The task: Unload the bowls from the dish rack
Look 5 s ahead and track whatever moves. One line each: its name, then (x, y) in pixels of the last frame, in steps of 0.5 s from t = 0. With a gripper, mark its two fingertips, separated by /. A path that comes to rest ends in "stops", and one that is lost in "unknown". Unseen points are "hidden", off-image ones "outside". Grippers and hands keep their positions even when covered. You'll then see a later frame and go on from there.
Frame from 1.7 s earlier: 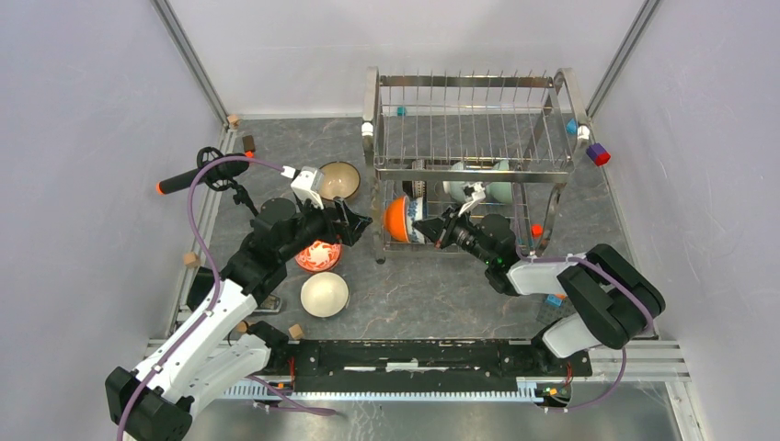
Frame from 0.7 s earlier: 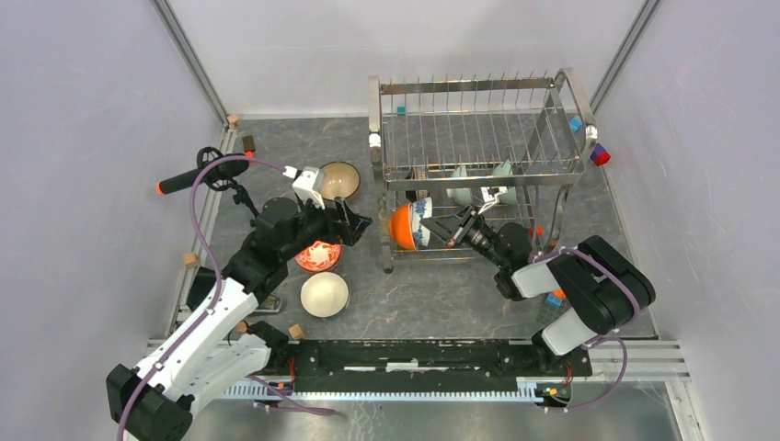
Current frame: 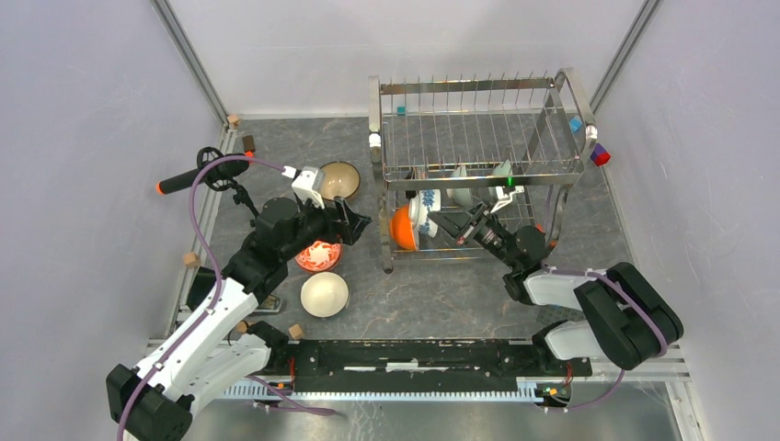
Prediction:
blue and white patterned bowl: (425, 213) (435, 233) (442, 257) (441, 280) (435, 299) (427, 318) (425, 319) (425, 320) (421, 321) (415, 315) (409, 304)
robot's left gripper: (344, 212)/(370, 218) (341, 212)/(368, 218) (328, 221)/(358, 219) (321, 244)/(349, 237) (354, 289)/(386, 297) (369, 301)/(403, 313) (382, 308)/(402, 316) (397, 312)/(404, 315) (401, 314)/(402, 314) (388, 312)/(389, 312) (388, 304)/(390, 304)
robot's right gripper: (430, 211)/(430, 211) (440, 228)/(440, 228) (442, 271)/(442, 271) (436, 301)/(436, 301) (431, 324)/(431, 324) (428, 342)/(428, 342) (426, 343)/(426, 343) (426, 343)/(426, 343) (424, 355)/(421, 335) (412, 330)/(435, 294) (431, 293)/(454, 283)

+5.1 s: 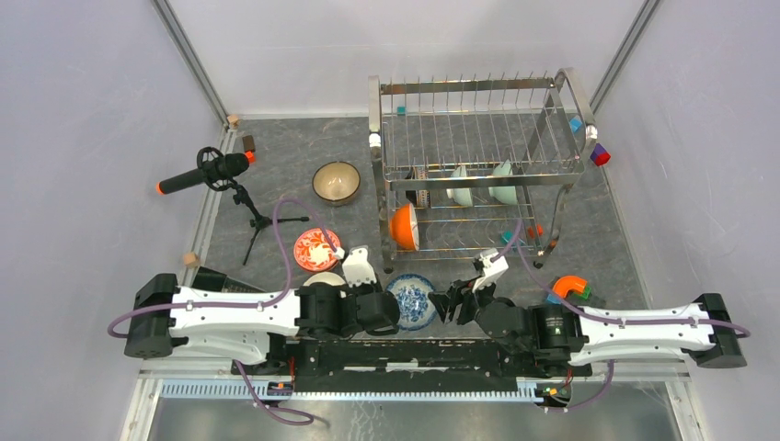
blue and white patterned bowl: (409, 302) (409, 305) (407, 306) (406, 307) (412, 307) (441, 302) (454, 300) (458, 305) (448, 301) (434, 301) (421, 311)
robot's left gripper: (389, 304)/(390, 304) (387, 307)/(389, 307) (385, 308)/(386, 308) (384, 309)/(385, 309) (381, 308)/(393, 306) (374, 301)/(404, 296) (351, 254)/(384, 255) (361, 228)/(393, 230) (374, 218)/(391, 219) (373, 208)/(385, 209) (353, 216)/(384, 217)
robot's right gripper: (430, 292)/(450, 284) (427, 292)/(442, 286) (427, 296)/(435, 293) (426, 294)/(426, 294) (431, 295)/(431, 295) (460, 289)/(460, 289) (477, 281)/(477, 281) (479, 289)/(479, 289) (470, 289)/(470, 289) (452, 285)/(452, 285) (439, 297)/(439, 297)

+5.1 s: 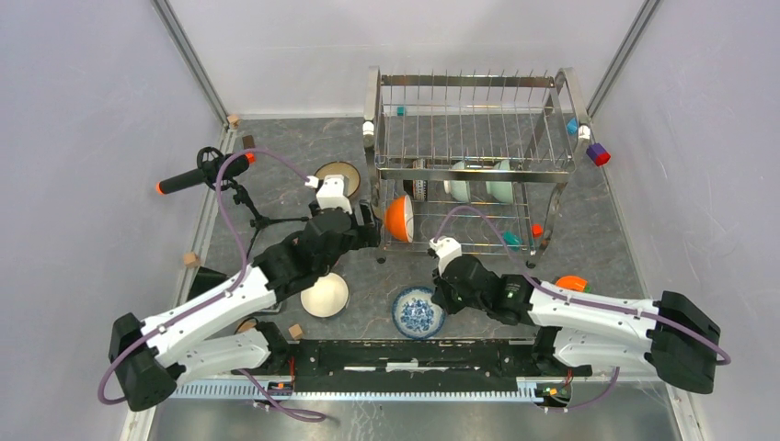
robot's left gripper: (349, 220)/(380, 220) (338, 233)/(370, 234) (336, 235)/(368, 236) (337, 237)/(369, 238) (338, 239)/(370, 242) (338, 230)/(371, 234) (356, 204)/(389, 214) stops
robot's right gripper: (434, 297)/(434, 297) (423, 294)/(423, 294) (423, 296)/(423, 296) (422, 298)/(422, 297) (416, 296)/(426, 289) (424, 265)/(445, 253) (428, 240)/(448, 231) (416, 232)/(432, 223) (414, 227)/(428, 217) (400, 227)/(412, 220) (395, 222)/(401, 218)

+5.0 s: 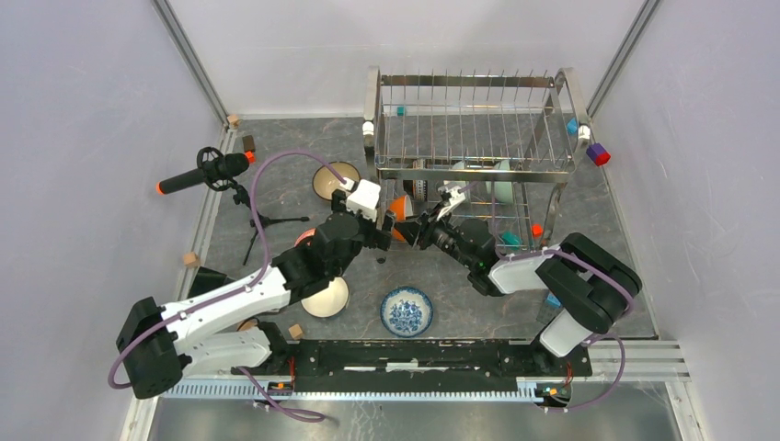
orange bowl with white inside: (400, 218) (400, 218) (400, 219) (401, 220) (400, 220) (399, 221) (402, 218) (412, 223) (430, 236) (432, 245) (423, 257)
robot's left gripper: (361, 204)/(393, 218) (360, 206)/(382, 214) (366, 207)/(382, 213) (367, 207)/(382, 213) (368, 207)/(382, 213) (367, 207)/(382, 213) (357, 205)/(382, 214) (345, 202)/(379, 214) (340, 207)/(376, 218) (332, 217)/(368, 215) (326, 246)/(355, 238)
robot's right gripper: (395, 222)/(401, 218) (397, 222)/(398, 221) (401, 221)/(401, 221) (402, 220)/(403, 220) (402, 219)/(403, 219) (400, 220)/(400, 220) (403, 218)/(403, 218) (413, 223)/(413, 223) (433, 251)/(433, 250) (438, 251)/(439, 250) (416, 281)/(416, 280)

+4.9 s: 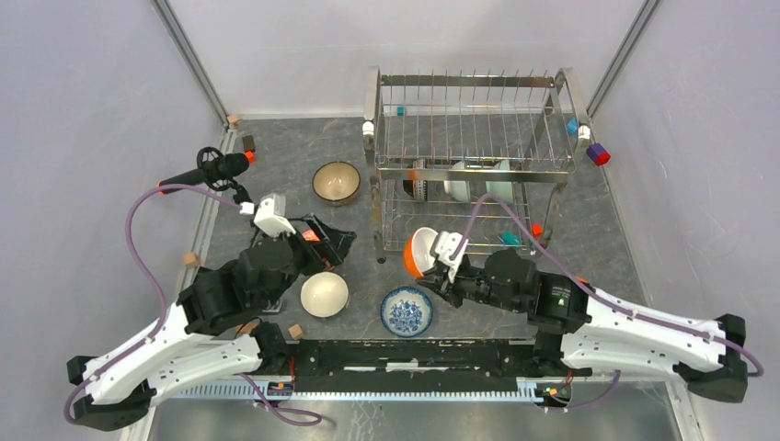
orange bowl with white inside: (422, 253) (429, 271) (431, 299) (428, 308) (426, 310) (427, 311) (428, 307) (412, 301) (404, 298) stops
robot's left gripper: (325, 242)/(355, 234) (353, 265)/(385, 267) (371, 275)/(406, 286) (384, 290)/(413, 303) (403, 297)/(415, 303) (407, 297)/(410, 299) (408, 297)/(410, 298) (394, 284)/(397, 285) (381, 288)/(383, 289) stops
robot's right gripper: (418, 277)/(418, 277) (419, 299)/(419, 299) (429, 324)/(429, 323) (425, 333)/(425, 332) (424, 335)/(424, 334) (426, 335)/(426, 334) (420, 342)/(420, 324) (419, 330)/(432, 299) (426, 256)/(449, 244) (418, 269)/(432, 261) (413, 282)/(424, 275)

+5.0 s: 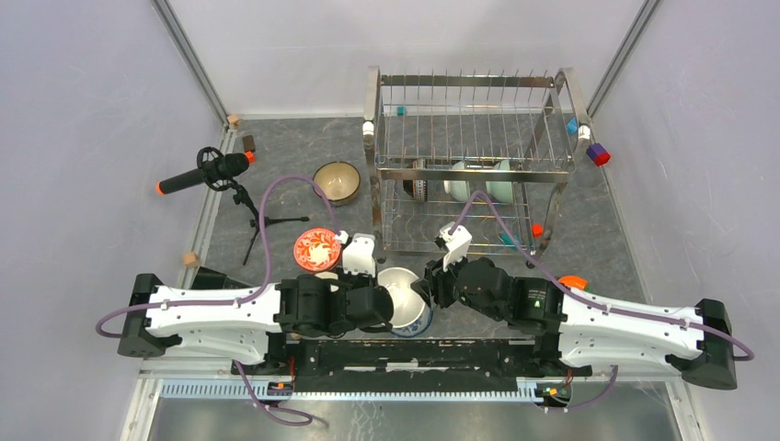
orange bowl with white inside: (397, 297) (400, 298) (404, 295) (425, 291) (455, 282) (465, 283) (461, 294) (462, 302) stops
robot's left gripper: (376, 288)/(378, 288) (378, 289)/(381, 289) (383, 284)/(386, 285) (369, 278)/(407, 283) (356, 255)/(394, 268) (338, 237)/(376, 256) (330, 231)/(369, 248) (333, 224)/(371, 244) (327, 225)/(366, 244) stops
robot's right gripper: (413, 282)/(425, 274) (411, 285)/(417, 281) (418, 279)/(420, 279) (439, 278)/(440, 277) (477, 262)/(478, 262) (484, 275)/(485, 275) (477, 285)/(478, 284) (478, 292)/(479, 292) (479, 296)/(480, 295) stops

